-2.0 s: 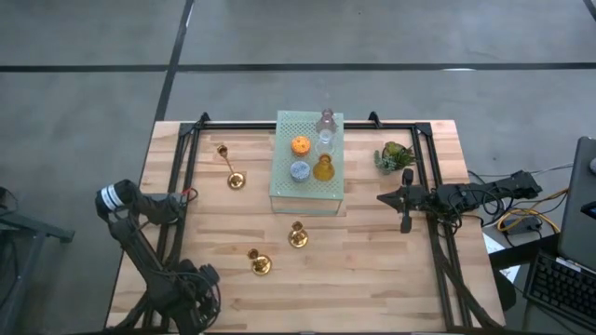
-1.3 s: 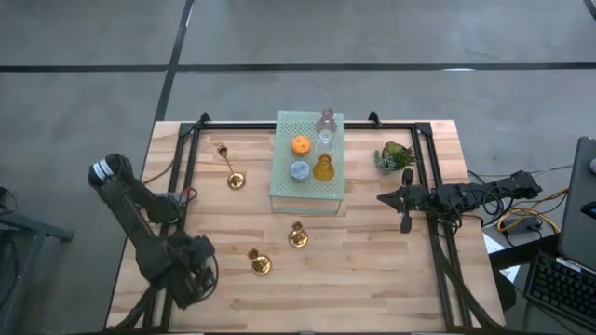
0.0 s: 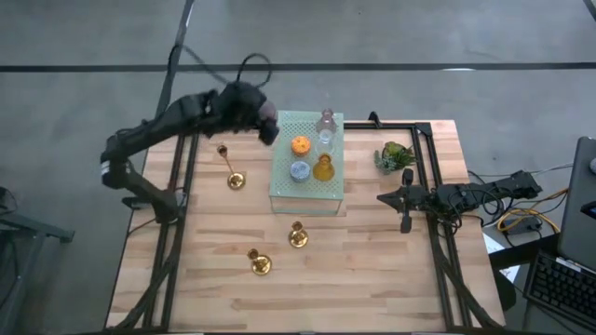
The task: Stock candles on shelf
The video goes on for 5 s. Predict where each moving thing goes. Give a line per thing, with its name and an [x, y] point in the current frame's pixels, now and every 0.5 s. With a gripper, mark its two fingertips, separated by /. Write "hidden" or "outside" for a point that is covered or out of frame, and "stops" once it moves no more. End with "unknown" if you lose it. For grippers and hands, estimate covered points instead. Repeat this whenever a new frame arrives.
purple candle: [266, 112] [288, 95] [295, 105] [301, 115] [303, 121] stops
robot's left gripper: [260, 105]/[275, 117] [283, 90]/[296, 101] [292, 103]/[304, 113] [296, 111]/[307, 122] [298, 113]/[309, 123] [299, 113]/[309, 124] [298, 113]/[310, 125] [294, 107]/[305, 121] [279, 99]/[288, 119] [247, 126]/[252, 150] [229, 147]/[233, 169]

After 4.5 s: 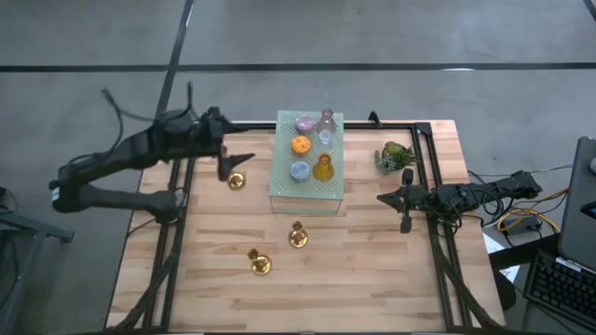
tall brass candlestick: [231, 167] [231, 167] [231, 167] [231, 167] [231, 167] [231, 167] [231, 167] [231, 167] [231, 166] [232, 161] [235, 149]
robot's left gripper: [247, 126]/[252, 150] [229, 147]/[233, 169] [230, 162]/[230, 182] [221, 165]/[227, 181] [218, 159]/[229, 171] [222, 155]/[233, 164] [224, 153]/[232, 159] [225, 151]/[232, 156] [227, 150]/[229, 152] [228, 147]/[229, 148] [226, 139]/[227, 140]

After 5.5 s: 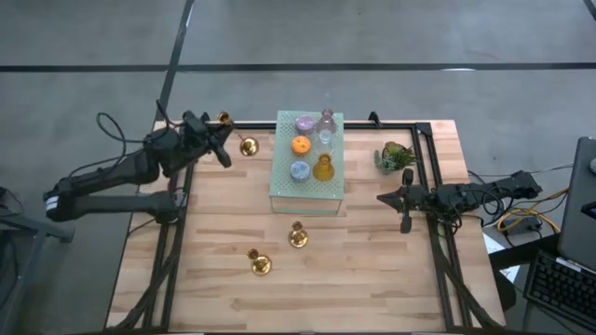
tall brass candlestick: [238, 135] [262, 110] [276, 99] [282, 101] [284, 104] stops
robot's left gripper: [231, 120]/[232, 121] [256, 92]/[257, 93] [275, 78]/[275, 79] [282, 82]/[283, 82] [283, 83]/[284, 84] [282, 89]/[287, 93] [276, 100]/[282, 107] [268, 127]/[273, 136] [256, 176]/[257, 187] [254, 213]/[252, 224] [247, 240]/[244, 250]

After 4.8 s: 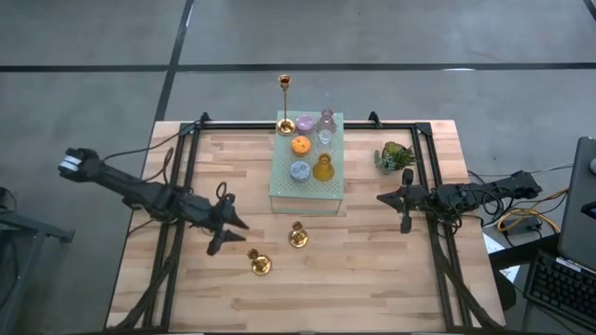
medium brass candlestick: [259, 262] [259, 262] [259, 262] [259, 262] [257, 264] [257, 265] [260, 229] [259, 173] [267, 132] [280, 129] [282, 129]
robot's left gripper: [249, 229]/[246, 240] [248, 246]/[244, 256] [257, 256]/[252, 266] [264, 261]/[259, 271] [263, 265]/[261, 268] [263, 263]/[262, 264] [260, 224]/[260, 226] [257, 162]/[257, 163] [267, 119]/[268, 119] [284, 116]/[284, 117] [287, 119]/[288, 119]

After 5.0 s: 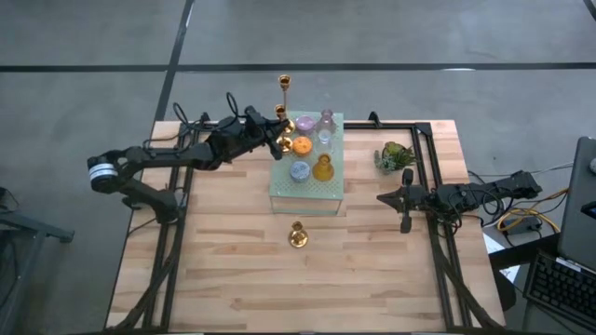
short brass candlestick: [298, 234] [298, 234] [298, 234] [298, 234] [298, 234] [298, 235] [299, 236] [296, 232] [290, 223] [284, 210] [281, 185]
robot's left gripper: [287, 119]/[288, 119] [288, 122]/[289, 123] [284, 125]/[288, 131] [275, 144]/[278, 153] [282, 209]/[281, 219] [290, 224]/[290, 234] [302, 230]/[303, 240] [305, 233]/[305, 239] [307, 243]/[307, 244] [281, 194]/[281, 195] [275, 151]/[275, 152]

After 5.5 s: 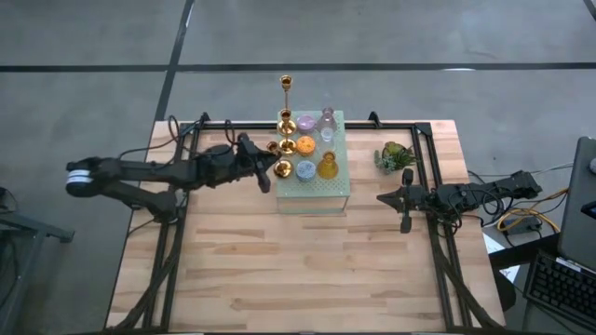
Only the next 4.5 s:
robot's left gripper: [280, 151]/[280, 152] [287, 151]/[287, 152] [290, 151]/[291, 152] [280, 150]/[284, 158] [262, 181]/[262, 181] [240, 178]/[240, 179] [231, 174]/[231, 175] [224, 165]/[224, 165] [231, 175]/[231, 175] [231, 175]/[231, 175]

